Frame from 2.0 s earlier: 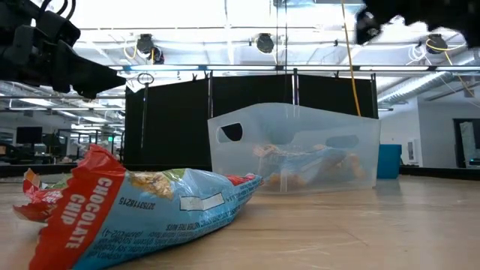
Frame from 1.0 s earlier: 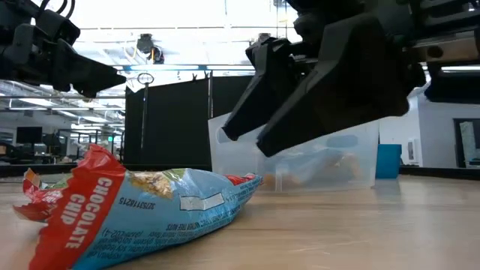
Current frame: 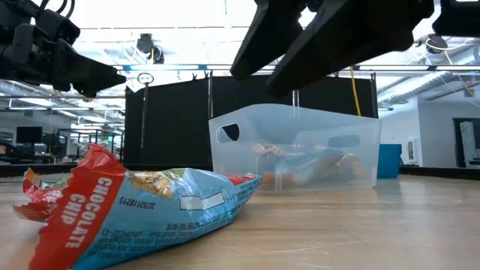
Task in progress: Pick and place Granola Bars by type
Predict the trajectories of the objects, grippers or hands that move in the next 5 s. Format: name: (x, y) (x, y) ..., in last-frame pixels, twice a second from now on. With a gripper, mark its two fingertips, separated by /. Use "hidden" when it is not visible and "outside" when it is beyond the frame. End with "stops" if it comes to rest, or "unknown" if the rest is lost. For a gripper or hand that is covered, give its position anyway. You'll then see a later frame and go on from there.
blue chocolate chip granola bar: (137, 210) (137, 210) (132, 196) (101, 97) hidden (203, 4) (203, 11) (202, 16) (202, 18) stops
robot's left gripper: (125, 79)/(115, 72) (125, 79)/(115, 72) (125, 79)/(115, 72) (125, 79)/(115, 72) (126, 71)/(117, 61) (128, 65)/(119, 53) (129, 25)/(117, 14) outside outside outside outside
robot's right gripper: (272, 75)/(239, 65) (268, 208)/(226, 167) (247, 198)/(230, 182) (228, 114)/(228, 114) outside outside (206, 13)/(206, 13) (206, 20)/(206, 20) (206, 22)/(206, 22) (206, 25)/(206, 25) (206, 26)/(206, 26)

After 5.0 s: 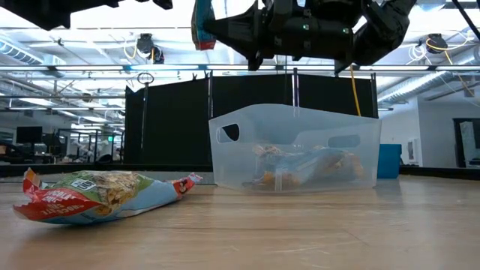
blue chocolate chip granola bar: (203, 20) (203, 20) (203, 19) (203, 18) (203, 16) (188, 15) (135, 16) (87, 13) hidden hidden hidden
robot's right gripper: (206, 26)/(206, 26) (206, 23)/(206, 23) (206, 22)/(206, 22) (206, 22)/(206, 22) (206, 20)/(206, 20) (206, 15)/(205, 27) (267, 14)/(262, 39) (353, 41)/(343, 62) (359, 40)/(347, 59) stops

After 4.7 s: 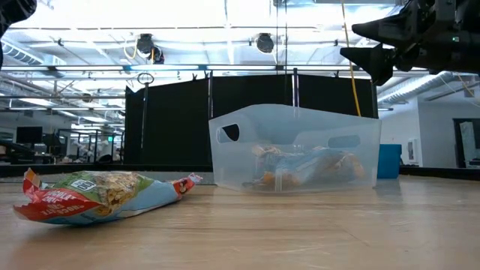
green and blue granola bar: (103, 197) (103, 197) (103, 197) (103, 197) (103, 197) (103, 197) (103, 197) (102, 197) (99, 197) (75, 195) (56, 125)
robot's right gripper: (357, 42)/(347, 61) (358, 42)/(347, 62) (357, 45)/(347, 65) (357, 46)/(347, 66) (357, 47)/(347, 68) (339, 57)/(326, 73) outside/(219, 9) (155, 162)/(146, 125) (174, 191)/(168, 163) (167, 182)/(166, 181) (134, 88)/(134, 88)

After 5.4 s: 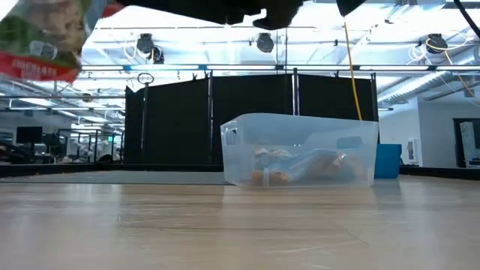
green and blue granola bar: (51, 34) (84, 36) (118, 38) (150, 34) (160, 29) (156, 24) (151, 19) (150, 18) (152, 19) (126, 7) (88, 18)
robot's left gripper: outside outside outside (124, 11)/outside outside outside outside outside outside outside outside
robot's right gripper: outside outside outside outside outside outside outside outside outside (178, 37)/(191, 23) (205, 38)/(217, 19)

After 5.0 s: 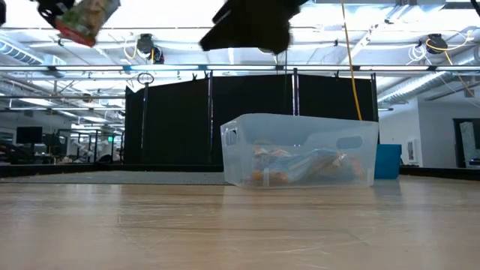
green and blue granola bar: (88, 18) (71, 16) (53, 13) (33, 15) (11, 21) hidden hidden hidden hidden hidden hidden
robot's right gripper: (205, 38)/(217, 19) (310, 1)/(309, 15) (362, 26)/(358, 37) (371, 33)/(362, 44) (361, 51)/(356, 60) (361, 52)/(356, 61) (361, 52)/(356, 61) (361, 52)/(356, 61) (361, 51)/(356, 61) (361, 51)/(356, 61) (360, 32)/(356, 50)

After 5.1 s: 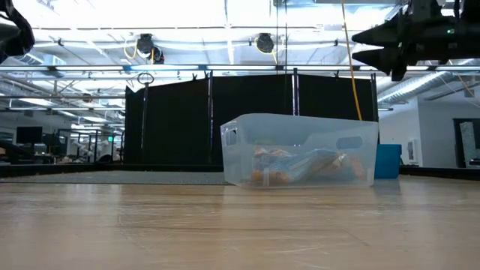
robot's left gripper: outside outside outside outside outside outside outside outside outside outside (91, 148)/(90, 148)
robot's right gripper: (358, 36)/(357, 52) (348, 29)/(338, 55) outside/(245, 26) (66, 9)/(91, 31) outside/(4, 65) outside outside outside outside stops

